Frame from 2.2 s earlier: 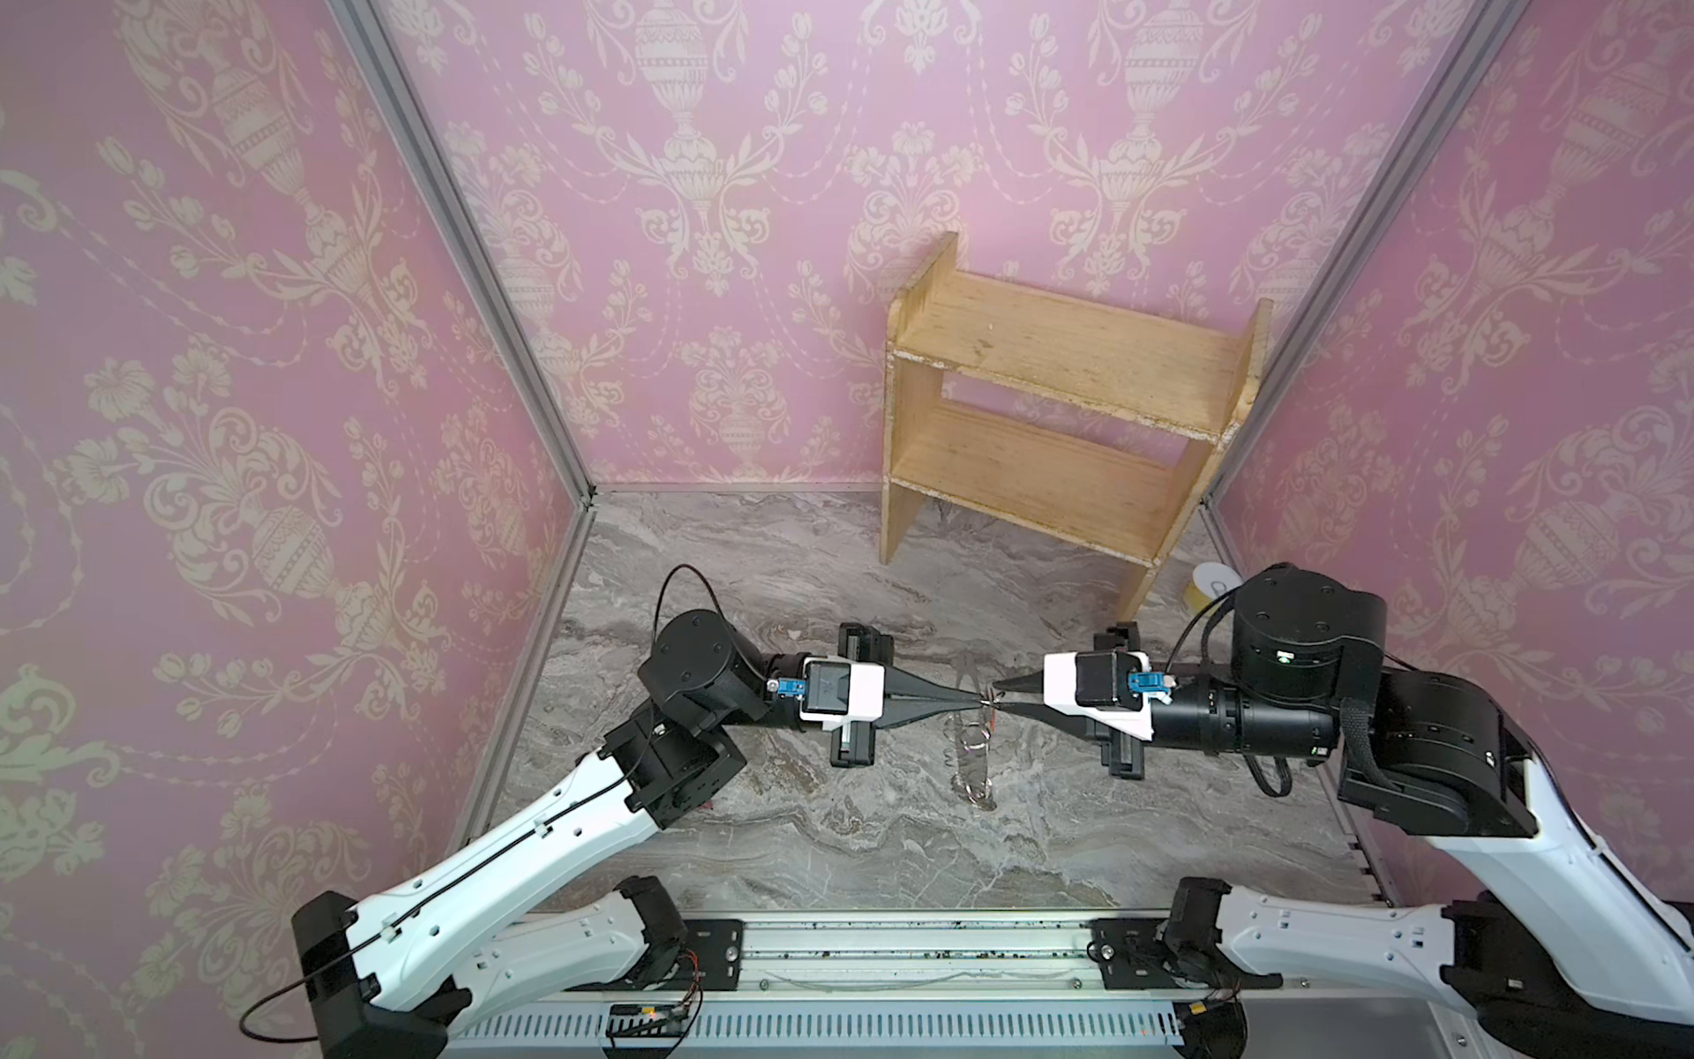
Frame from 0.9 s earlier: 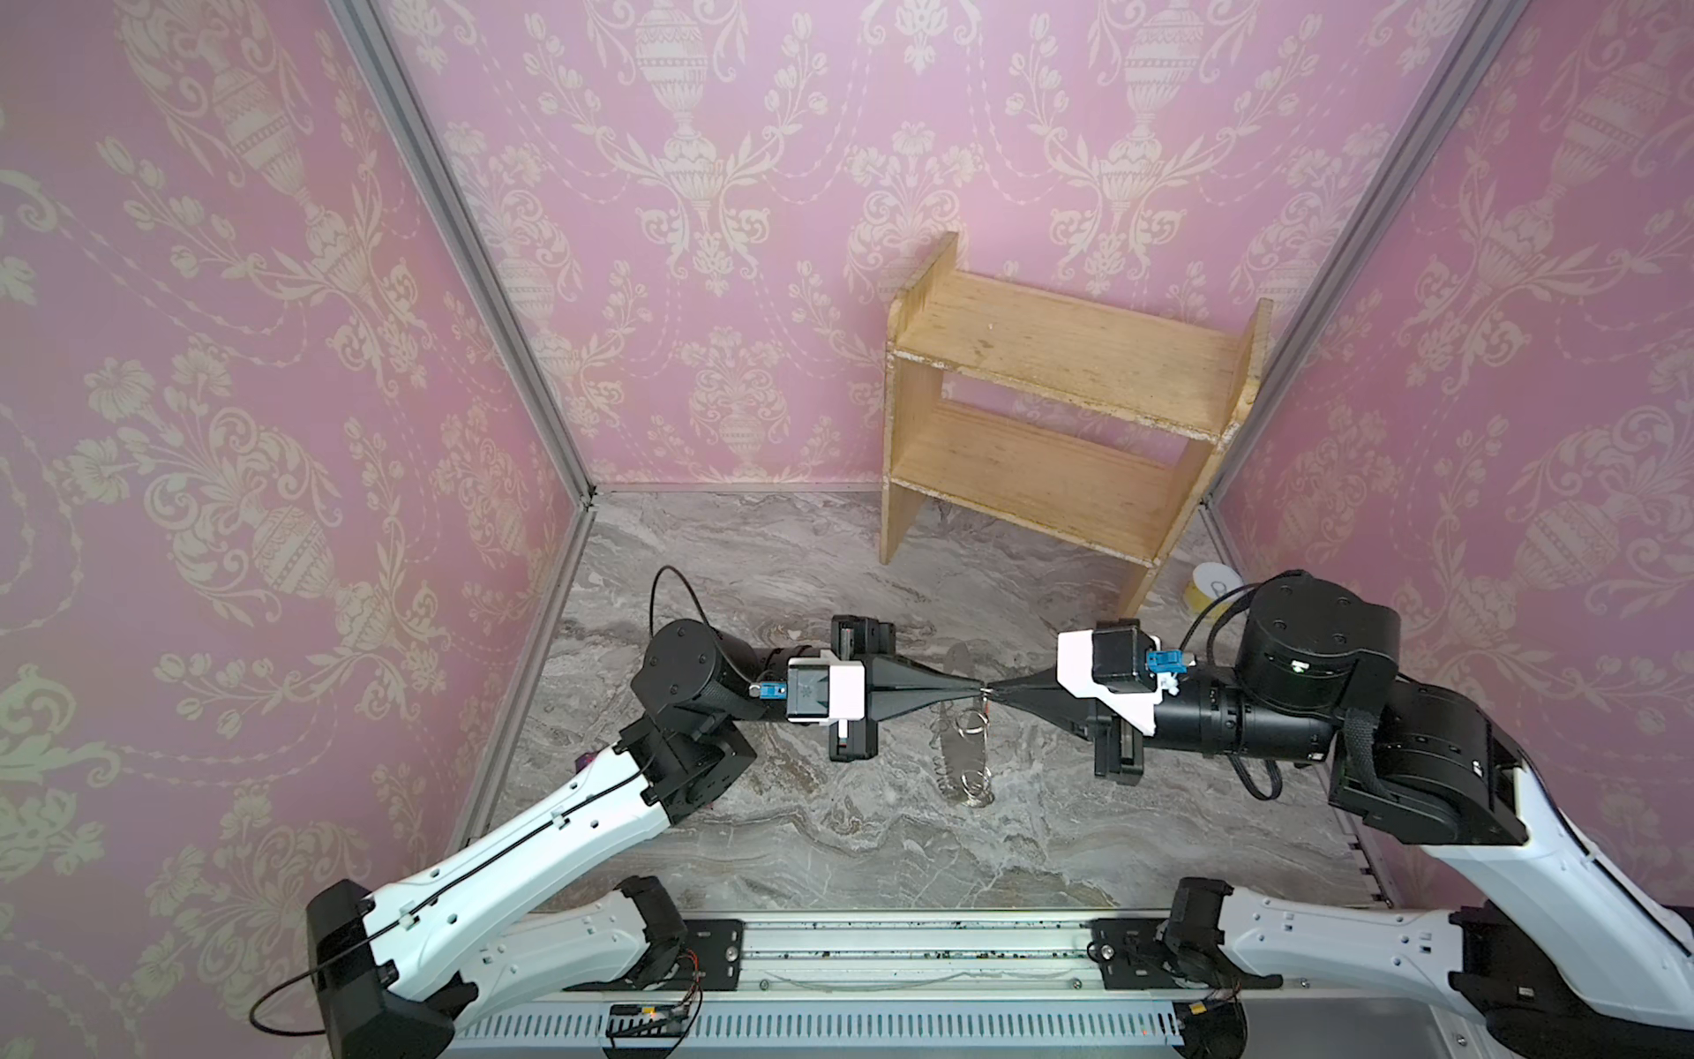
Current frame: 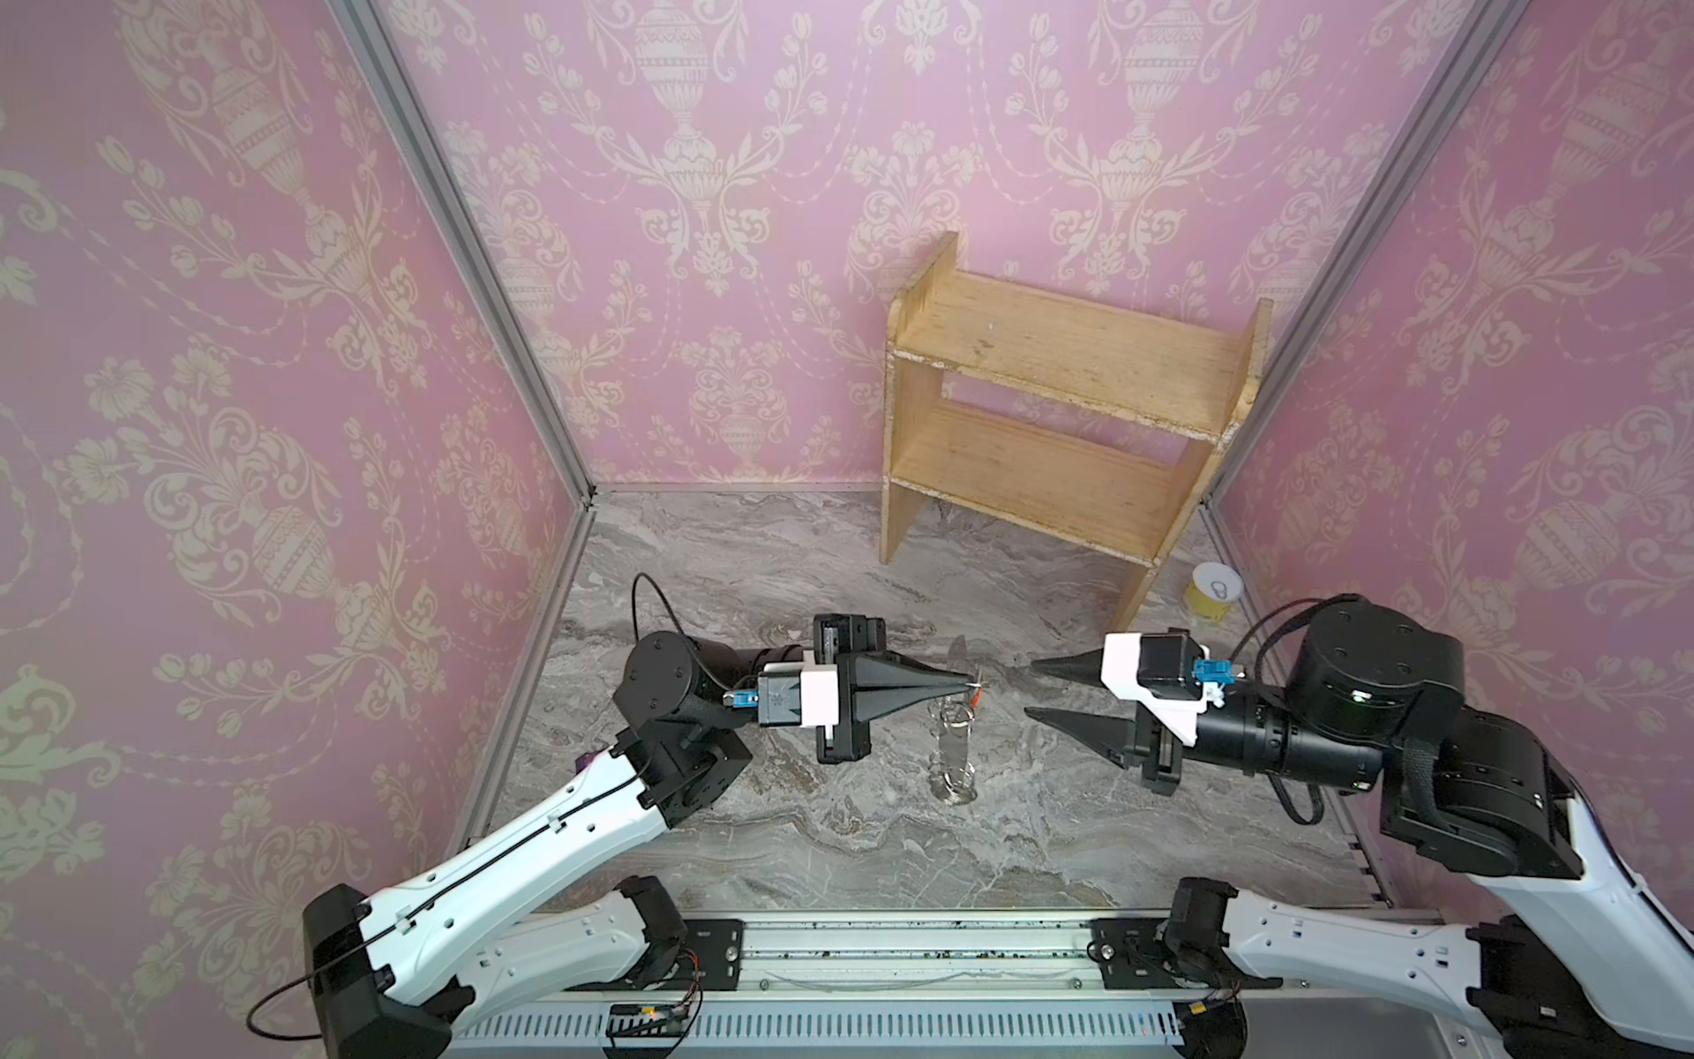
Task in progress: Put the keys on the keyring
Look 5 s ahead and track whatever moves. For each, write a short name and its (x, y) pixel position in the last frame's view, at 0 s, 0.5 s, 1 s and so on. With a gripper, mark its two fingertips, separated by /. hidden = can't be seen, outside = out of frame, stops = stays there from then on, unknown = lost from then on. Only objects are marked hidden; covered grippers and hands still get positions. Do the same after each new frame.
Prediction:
robot's left gripper: (968, 681)/(968, 683) (970, 681)/(970, 682) (970, 681)/(971, 682) (974, 681)/(974, 682) (973, 683)/(974, 685) (970, 685)/(970, 686) (951, 647)/(956, 698) (946, 644)/(952, 687) (949, 664)/(952, 689) stops
robot's right gripper: (1022, 708)/(1028, 668) (1005, 704)/(1010, 662) (987, 712)/(989, 678) (982, 703)/(983, 682) (974, 694)/(975, 685) (972, 689)/(972, 687) stops

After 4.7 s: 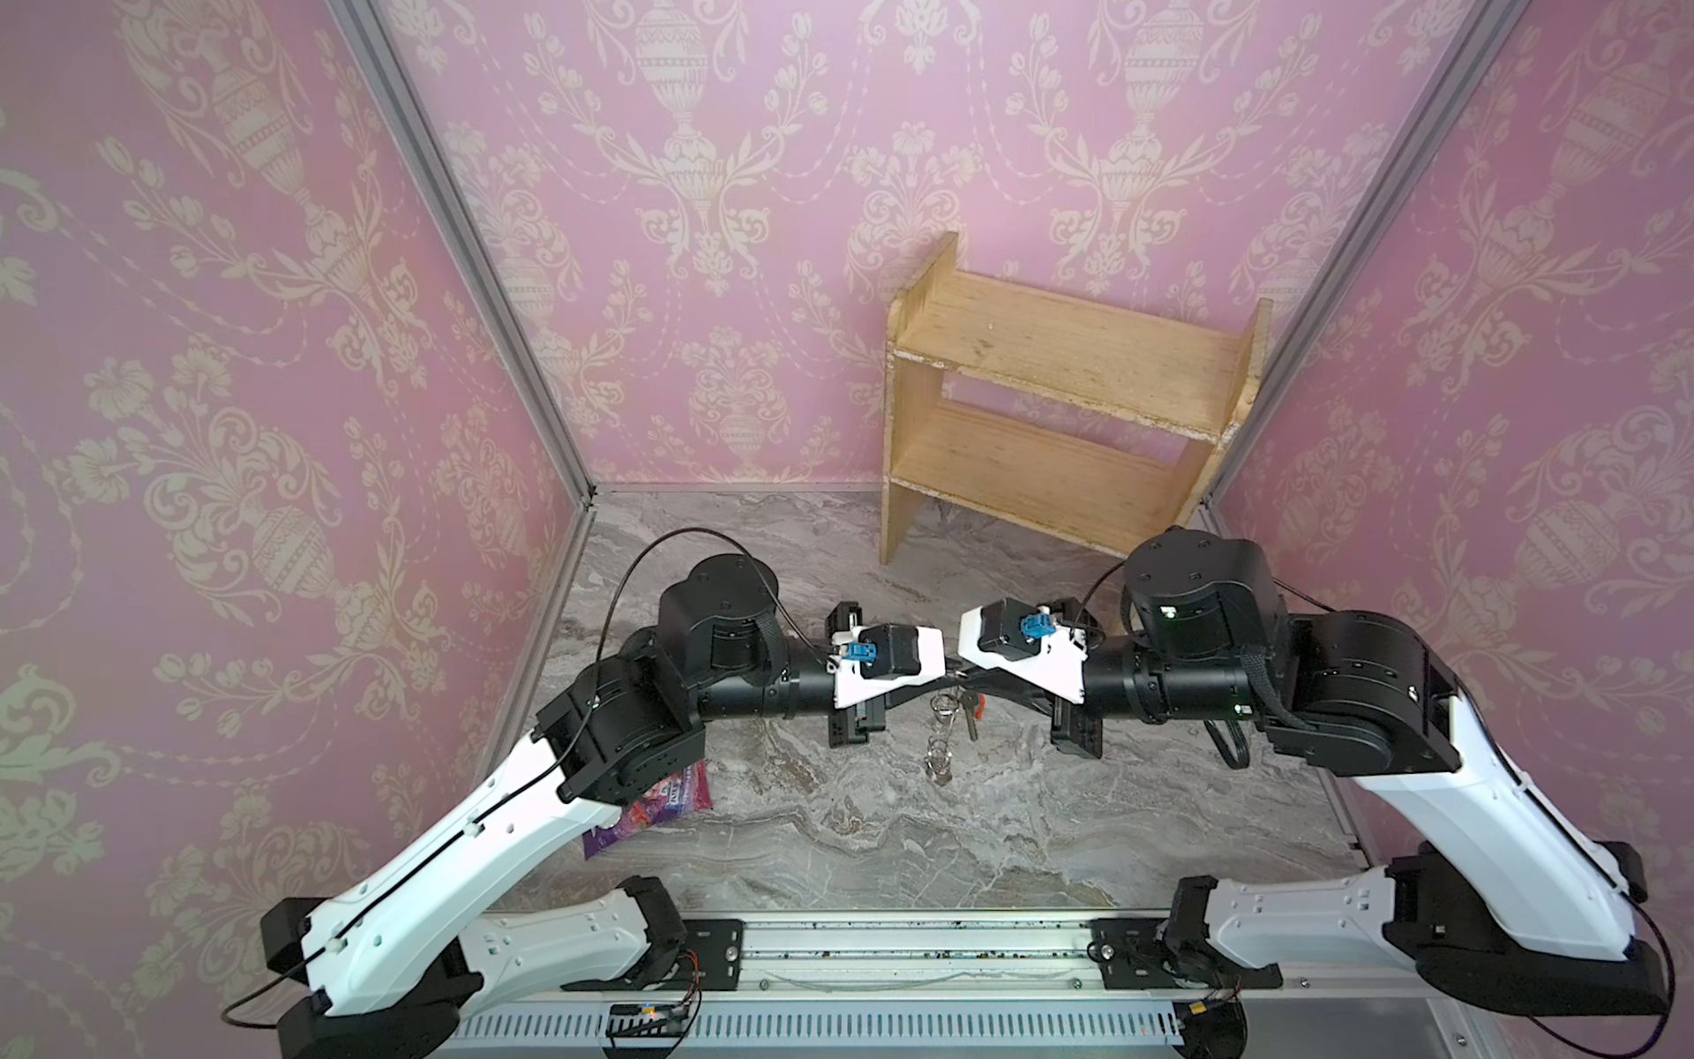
red-headed key: (971, 715) (971, 715) (974, 720) (977, 723) (977, 728) (981, 730) (976, 727) (971, 720) (978, 698) (968, 685) (957, 679)
robot's left gripper: (958, 666)/(960, 680) (959, 665)/(960, 677) (962, 677)/(962, 682) (964, 681)/(964, 691) (970, 688)/(970, 689) (974, 691)/(974, 692) (974, 687)/(974, 689) (967, 685)/(967, 687) (969, 669)/(969, 671) (974, 657)/(974, 658) (975, 646)/(975, 647)

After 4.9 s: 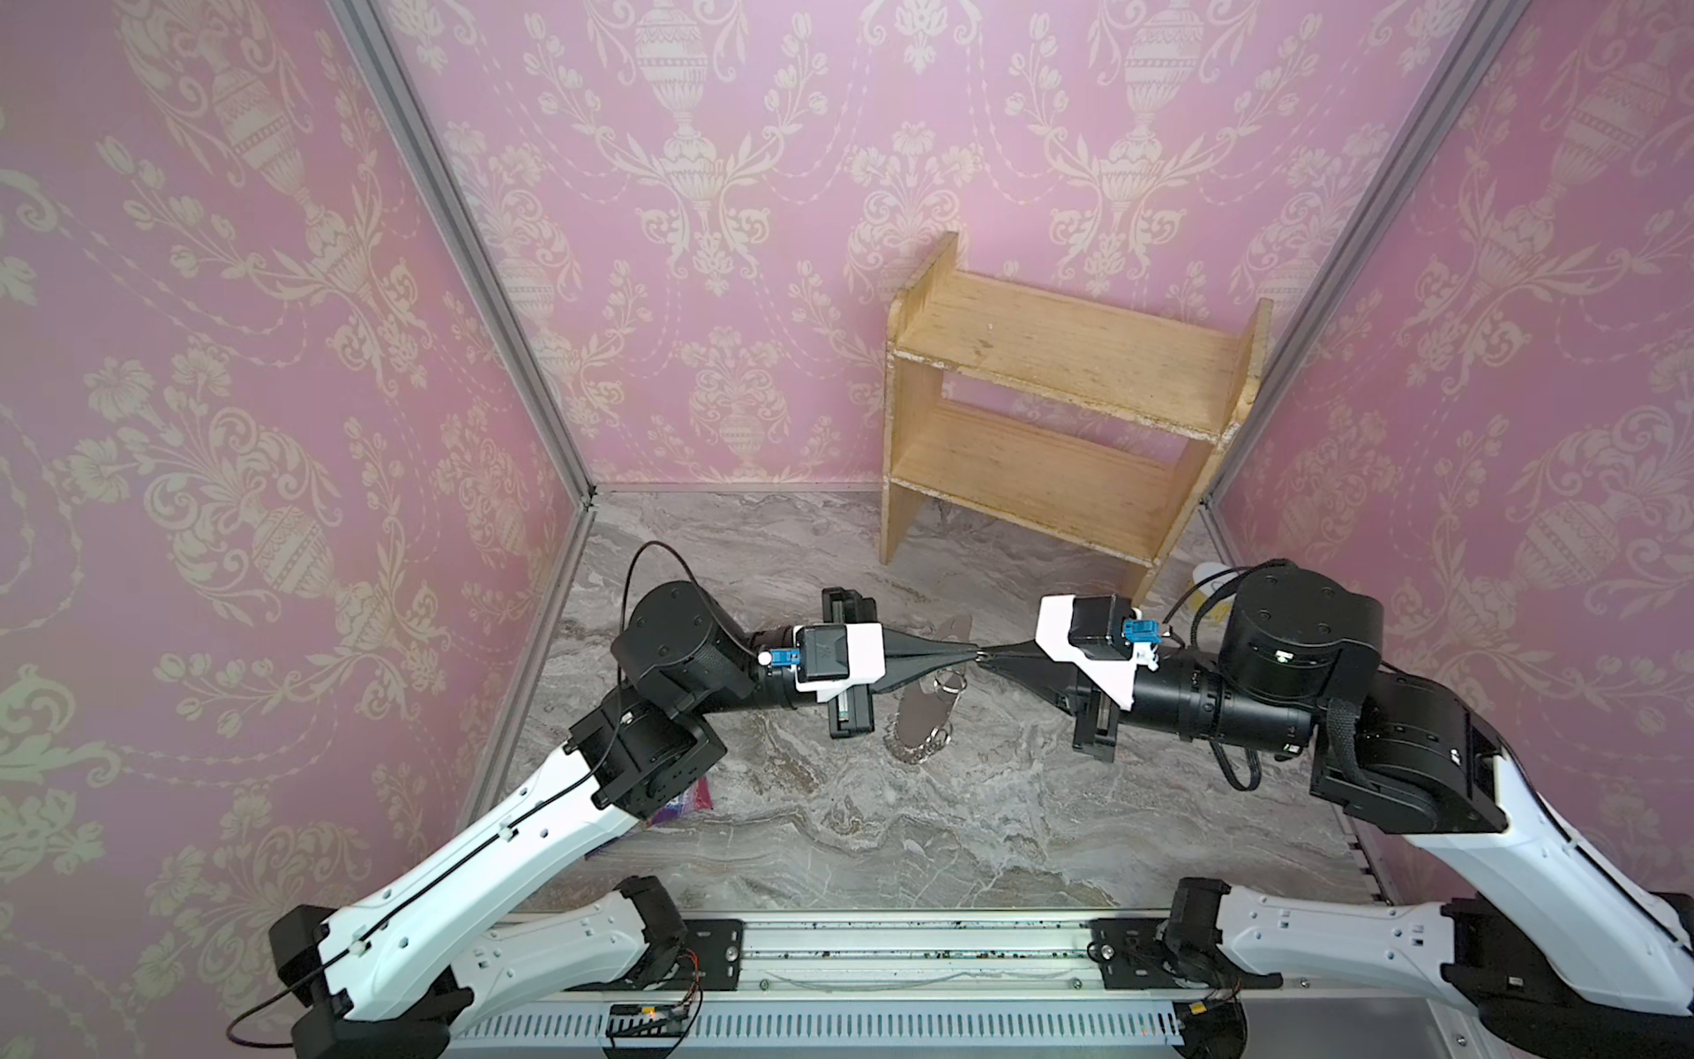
metal plate with keyrings: (929, 702) (952, 691) (983, 696) (973, 693) (970, 695) (974, 702) (958, 714) (940, 725) stops
robot's left gripper: (975, 649)/(975, 650) (972, 637)/(972, 638) (973, 633)/(973, 635) (975, 637)/(976, 638) (975, 639)/(975, 640) (963, 613)/(971, 670) (941, 634)/(954, 686) (949, 662)/(955, 688) (960, 672)/(963, 686) stops
robot's right gripper: (973, 659)/(973, 658) (1007, 680)/(1013, 650) (1005, 658)/(1010, 634) (981, 657)/(985, 639) (983, 647)/(983, 646) (983, 652)/(983, 652) (973, 677)/(973, 677) stops

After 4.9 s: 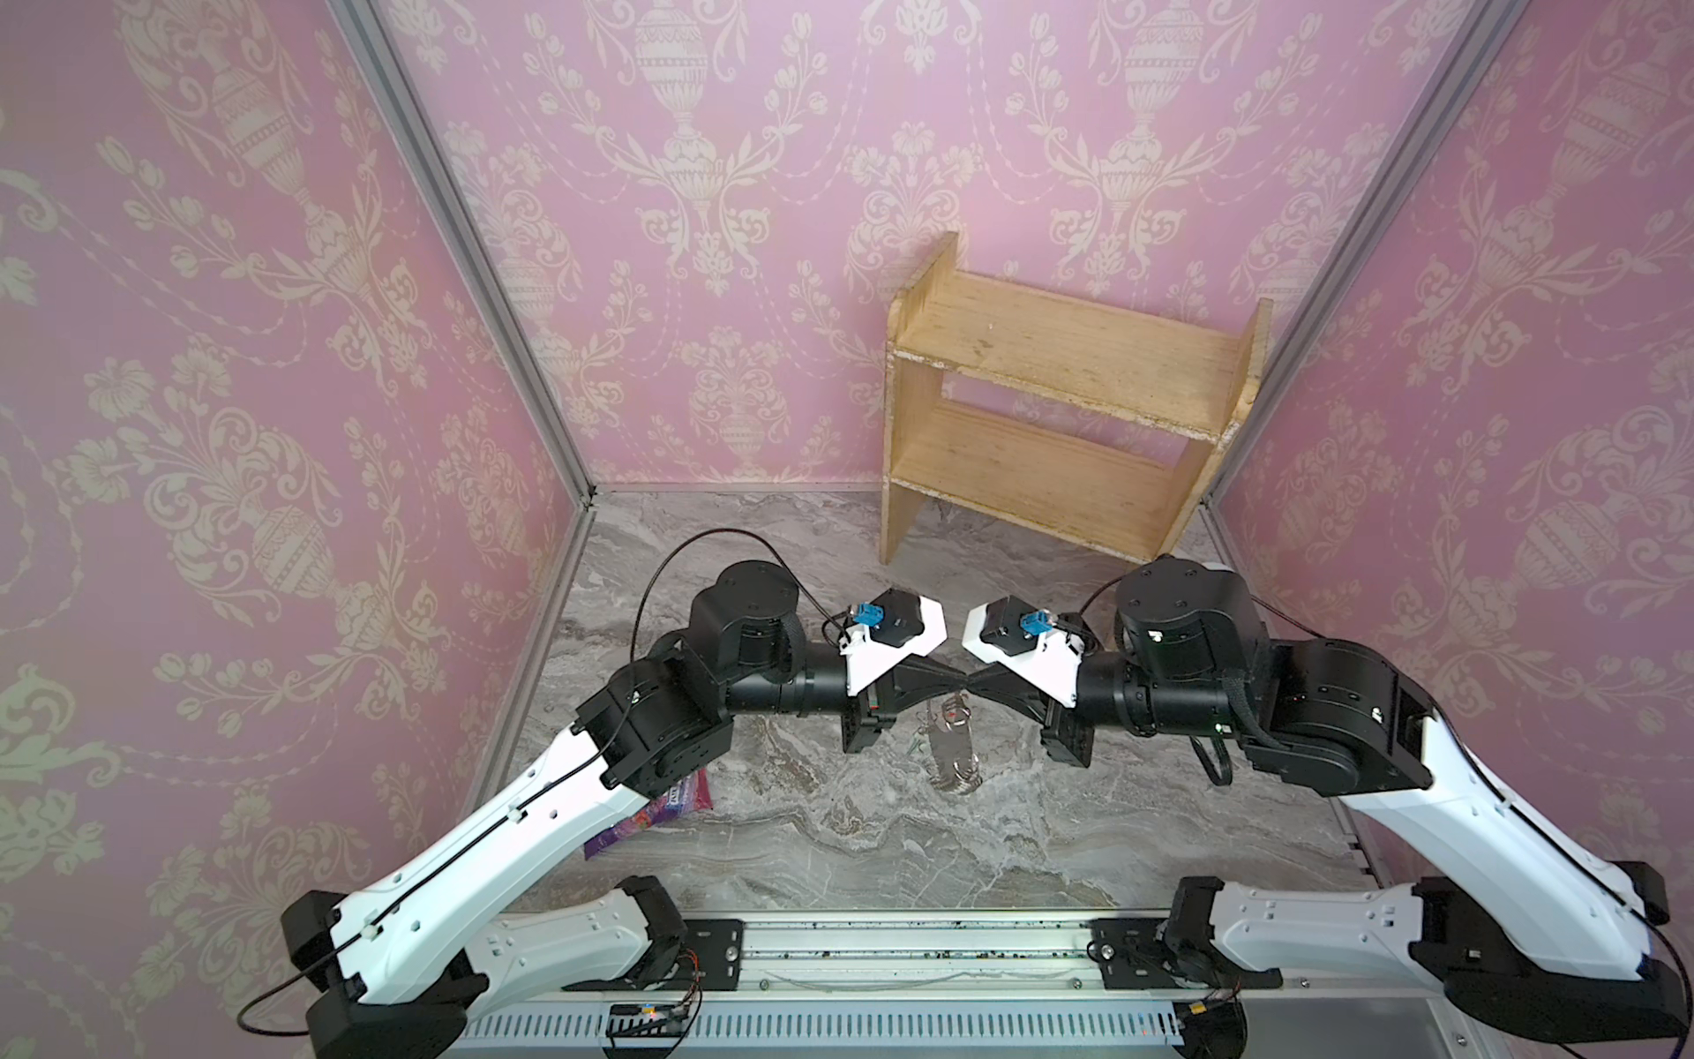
metal plate with keyrings: (953, 728) (951, 722) (953, 707) (959, 694) stops
red-headed key: (956, 707) (954, 701) (958, 694) (970, 688) (960, 677) (957, 671) (957, 662) (961, 658) (972, 653) (987, 643) (998, 641)
robot's left gripper: (963, 679)/(963, 681) (960, 677)/(960, 678) (964, 654)/(965, 655) (972, 649)/(972, 651) (972, 640)/(972, 642) stops
robot's right gripper: (968, 684)/(968, 684) (972, 690)/(978, 667) (974, 691)/(982, 665) (996, 663)/(1003, 644) (963, 666)/(966, 654) (985, 676)/(992, 649) (961, 688)/(971, 649) (945, 665)/(947, 657) (962, 662)/(963, 660) (974, 651)/(975, 648) (985, 649)/(986, 647)

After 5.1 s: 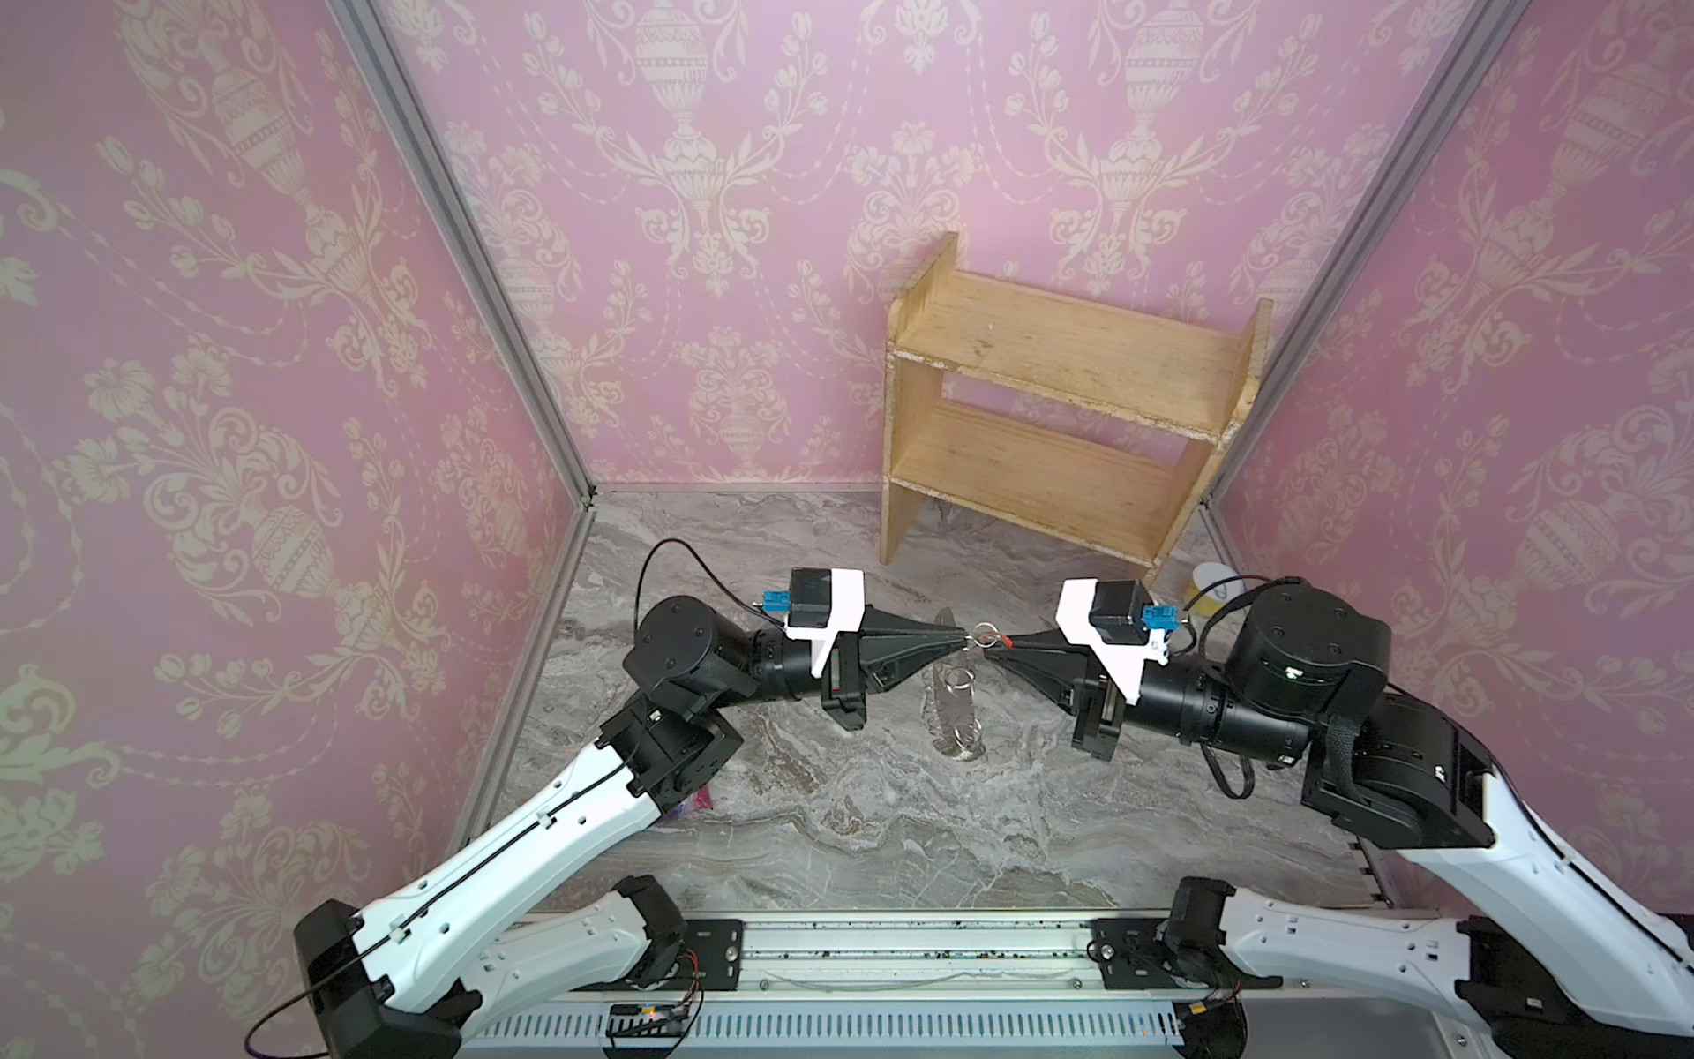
metal plate with keyrings: (950, 688) (941, 686) (940, 680) (950, 670) (960, 675) (956, 698) (930, 689) (905, 704) (903, 727) (941, 747) (954, 756)
red-headed key: (1000, 641) (991, 637) (977, 631) (971, 627) hidden hidden hidden hidden hidden hidden (1038, 778)
robot's left gripper: (963, 635)/(963, 638) (956, 633)/(956, 635) (947, 628)/(950, 638) (898, 602)/(924, 676) (846, 611)/(889, 675) (798, 619)/(853, 672) (766, 633)/(831, 683) (740, 643)/(811, 692) (749, 643)/(819, 692) stops
robot's right gripper: (986, 649)/(987, 647) (979, 642)/(979, 640) (974, 634)/(975, 632) (981, 620)/(982, 618) (988, 630)/(988, 628) (985, 643)/(986, 641) (939, 669)/(939, 668) (877, 669)/(878, 668) (946, 737)/(946, 736) (1008, 773)/(1010, 773) (1018, 772)/(1048, 756)

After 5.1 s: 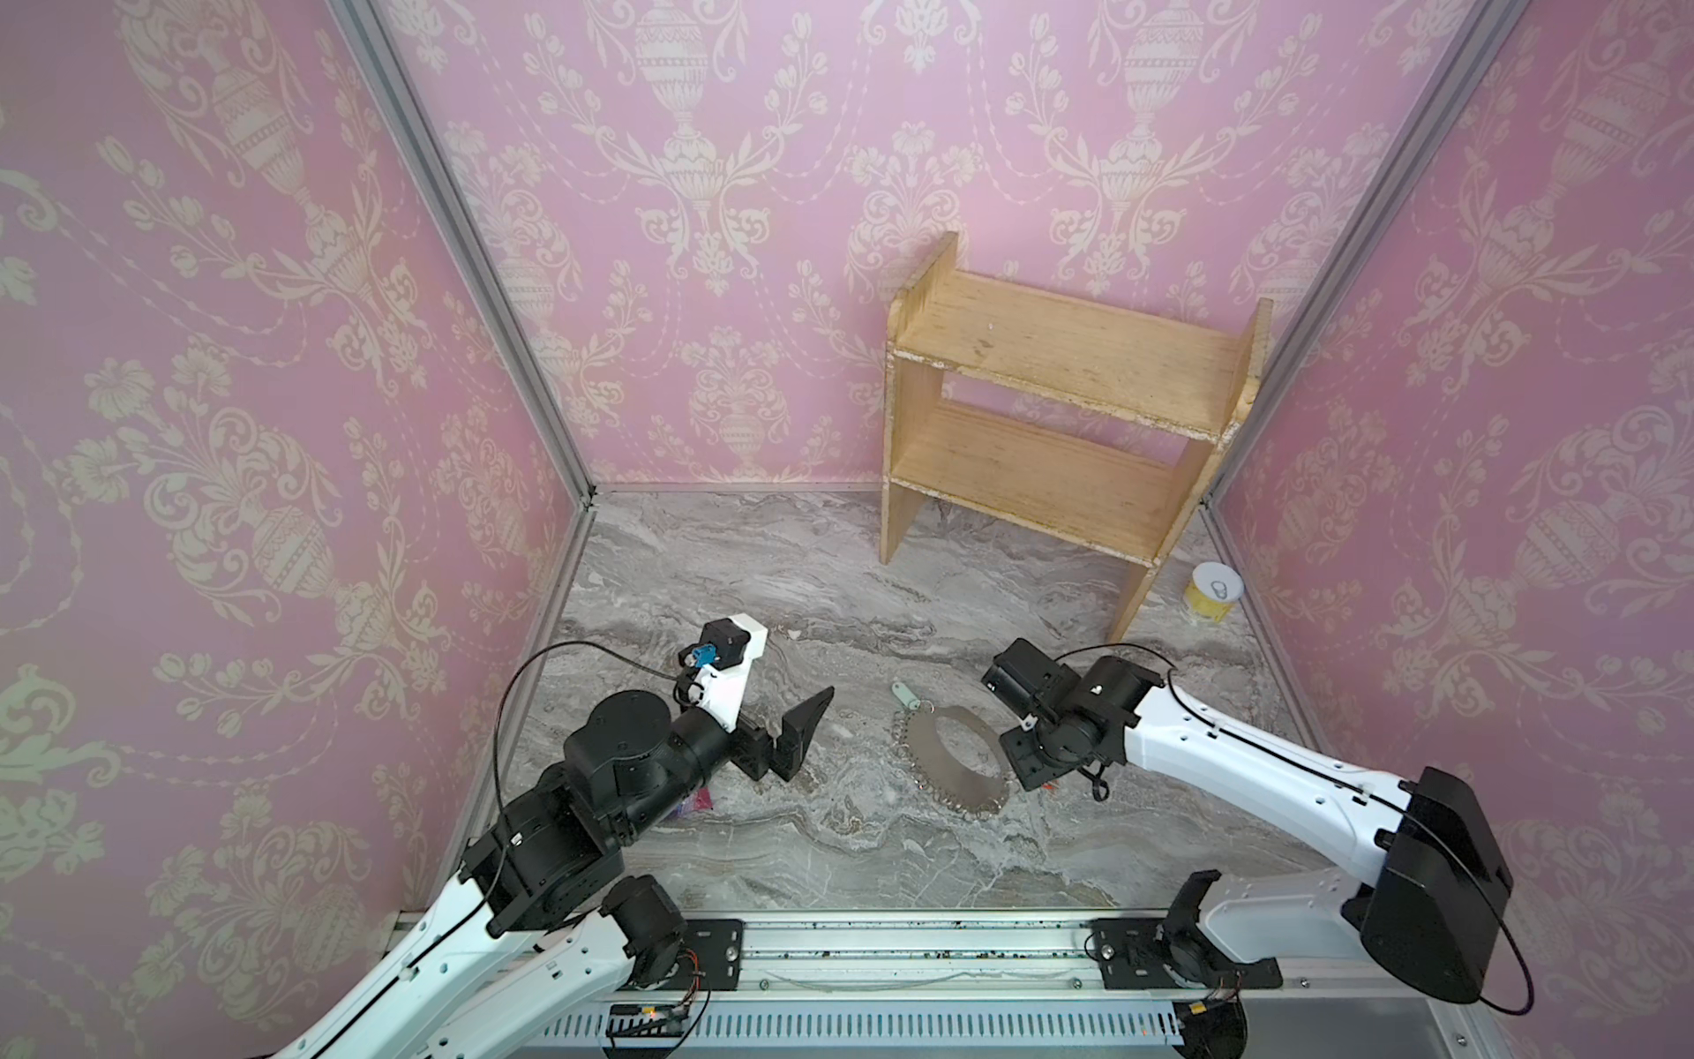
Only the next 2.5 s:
robot's left gripper: (764, 643)/(831, 691) (738, 627)/(814, 658) (676, 628)/(748, 635) (659, 637)/(727, 640) stops
robot's right gripper: (1020, 763)/(1057, 745) (1023, 695)/(1092, 674) (1055, 643)/(1121, 633) (1059, 630)/(1123, 621) stops

